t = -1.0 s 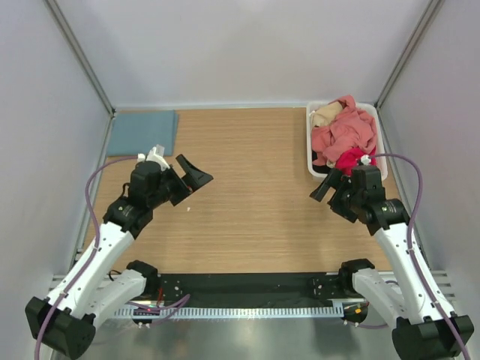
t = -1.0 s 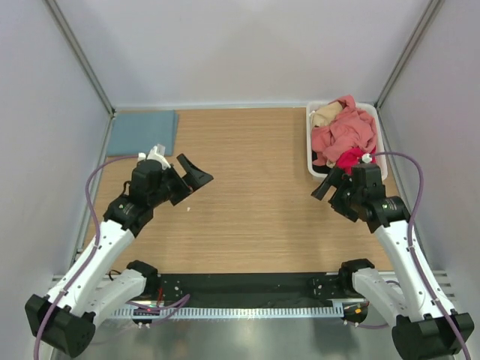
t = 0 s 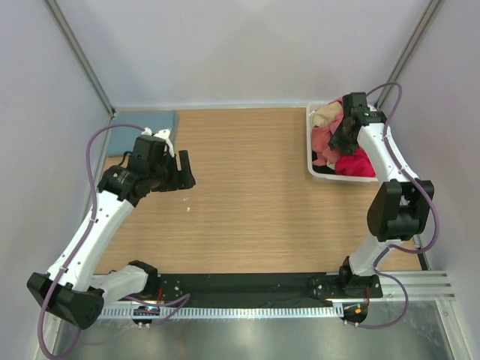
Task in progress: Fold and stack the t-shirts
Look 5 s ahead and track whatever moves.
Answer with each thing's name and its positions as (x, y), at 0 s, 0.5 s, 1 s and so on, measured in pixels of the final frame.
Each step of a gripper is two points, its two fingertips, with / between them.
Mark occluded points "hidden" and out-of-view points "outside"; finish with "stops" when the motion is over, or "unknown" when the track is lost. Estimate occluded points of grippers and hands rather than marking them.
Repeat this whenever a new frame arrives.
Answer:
salmon pink t-shirt: (343, 133) (341, 124) (340, 119) (341, 127) (343, 135) (344, 133) (345, 131) (344, 133) (340, 136) (346, 132) (347, 131)
beige t-shirt: (327, 115) (335, 114) (341, 114) (342, 121) (342, 127) (340, 127) (337, 126) stops
robot's left gripper: (173, 184)/(194, 181) (178, 185)/(201, 188) (176, 185)/(200, 187) (177, 188)/(201, 189) (185, 179)/(210, 182) (194, 181)/(218, 182) (195, 182)/(219, 183) (195, 180)/(218, 180) (190, 180)/(214, 179) (191, 177)/(215, 178) (183, 176)/(208, 181)
robot's right gripper: (333, 150)/(341, 154) (338, 147)/(338, 147) (362, 80)/(362, 80) (358, 115)/(360, 117) (343, 129)/(362, 138) (328, 160)/(345, 163) (325, 171)/(337, 172) (347, 122)/(347, 122) (343, 109)/(347, 111) (322, 156)/(333, 163) (323, 151)/(333, 159)

